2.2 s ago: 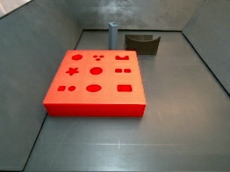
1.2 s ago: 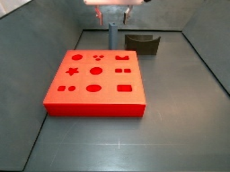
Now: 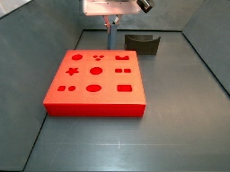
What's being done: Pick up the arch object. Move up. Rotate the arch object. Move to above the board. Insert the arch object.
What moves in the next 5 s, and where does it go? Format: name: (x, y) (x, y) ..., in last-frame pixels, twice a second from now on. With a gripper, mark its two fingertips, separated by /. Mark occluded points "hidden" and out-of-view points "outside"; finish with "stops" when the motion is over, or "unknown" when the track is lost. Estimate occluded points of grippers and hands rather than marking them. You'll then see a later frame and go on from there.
blue arch peg: (112, 37) (113, 36) (111, 29) (110, 23) (107, 16) (103, 6) (100, 0) (100, 0) (101, 9) (101, 22) (102, 35)
gripper: (118, 33)/(106, 34) (118, 31)/(109, 32) (117, 30)/(108, 31) (117, 20)/(108, 21) (111, 9)/(101, 10) outside outside outside (106, 1)/(95, 1) (107, 19)/(96, 19) (107, 33)/(97, 33)

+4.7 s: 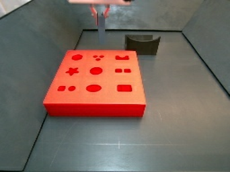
blue arch peg: (102, 28) (102, 39) stops
gripper: (107, 25)/(96, 25) (107, 36)/(97, 36) (113, 36)/(92, 36) (114, 22)/(90, 22) (113, 19)/(90, 17) (111, 20)/(92, 16) (108, 21)/(94, 15) (105, 22)/(98, 15) (101, 22)/(101, 14) (100, 32)/(102, 24) (101, 41)/(102, 36)

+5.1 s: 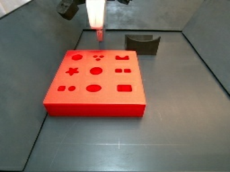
blue arch peg: (102, 39) (104, 28) (106, 15) (106, 0) hidden hidden hidden hidden hidden hidden hidden
gripper: (101, 40)/(102, 36) (103, 29)/(104, 26) (104, 14)/(105, 11) outside outside outside outside outside outside outside outside

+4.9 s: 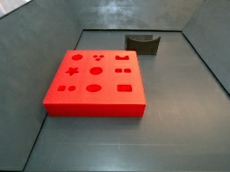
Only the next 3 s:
blue arch peg: hidden (122, 0) (115, 24) (122, 39) (125, 43) (122, 43) (124, 51)
gripper: outside outside (124, 23)/(109, 23) (129, 40)/(116, 39) (133, 43)/(121, 42) (130, 42)/(117, 41) (132, 52)/(119, 51)

